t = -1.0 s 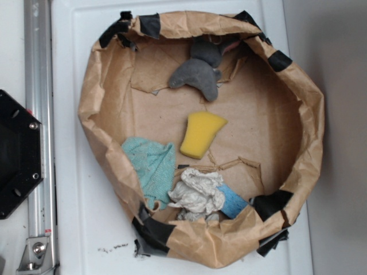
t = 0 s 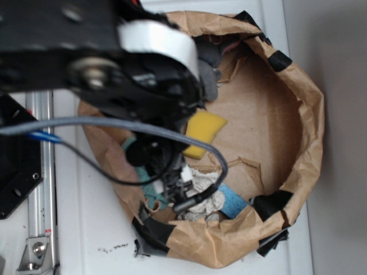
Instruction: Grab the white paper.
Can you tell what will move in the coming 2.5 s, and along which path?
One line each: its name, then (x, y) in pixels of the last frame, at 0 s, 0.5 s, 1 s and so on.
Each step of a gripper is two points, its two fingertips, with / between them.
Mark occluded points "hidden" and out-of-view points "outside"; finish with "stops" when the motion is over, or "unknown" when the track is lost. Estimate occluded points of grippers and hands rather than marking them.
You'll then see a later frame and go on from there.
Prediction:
robot's right gripper: (140, 107)/(167, 171) (191, 140)/(209, 190) (197, 200)/(208, 255) (181, 214)/(187, 258) (172, 197)/(175, 220) (182, 120)/(186, 140)

